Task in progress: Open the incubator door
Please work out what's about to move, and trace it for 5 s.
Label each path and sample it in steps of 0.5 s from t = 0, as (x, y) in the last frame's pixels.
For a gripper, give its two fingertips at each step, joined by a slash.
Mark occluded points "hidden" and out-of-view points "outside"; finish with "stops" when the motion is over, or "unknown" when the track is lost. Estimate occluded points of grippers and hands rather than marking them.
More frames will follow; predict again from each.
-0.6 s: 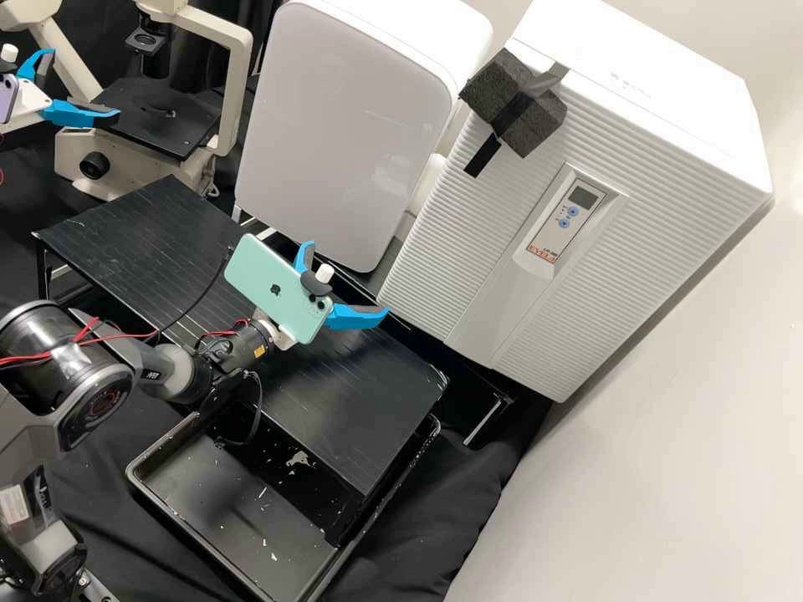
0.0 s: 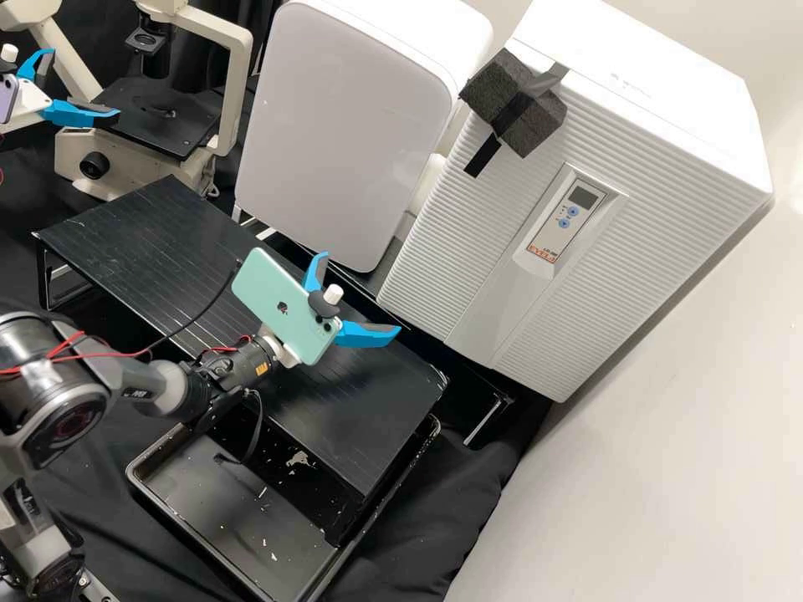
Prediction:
right blue gripper: (327, 253)/(400, 327) (362, 223)/(435, 305) (397, 194)/(470, 283) (416, 169)/(485, 262) (410, 153)/(471, 242) (423, 162)/(478, 247) (438, 173)/(490, 257) (438, 172)/(488, 247) (439, 174)/(482, 235) (438, 176)/(475, 224) (436, 178)/(467, 214)

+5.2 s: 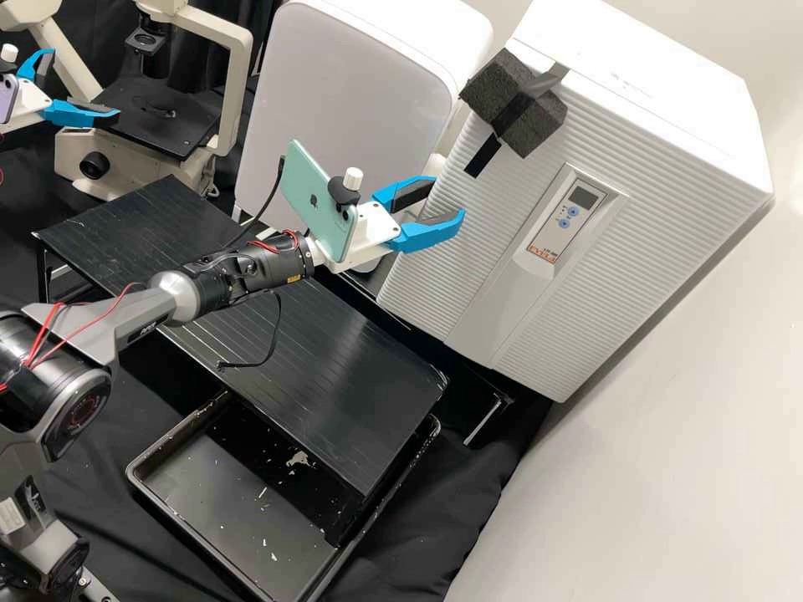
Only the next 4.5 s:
white ribbed incubator door: (558, 232) (558, 235) (557, 237) (557, 240) (557, 265) (598, 335) (566, 290) (575, 303) (586, 319) (602, 339)
right blue gripper: (435, 179)/(464, 211) (434, 184)/(461, 212) (433, 188)/(458, 214) (432, 192)/(455, 216) (433, 256)/(445, 281) (432, 354)/(432, 359) (412, 295)/(418, 316) (429, 308)/(441, 352) (437, 307)/(457, 372) (412, 261)/(449, 340)

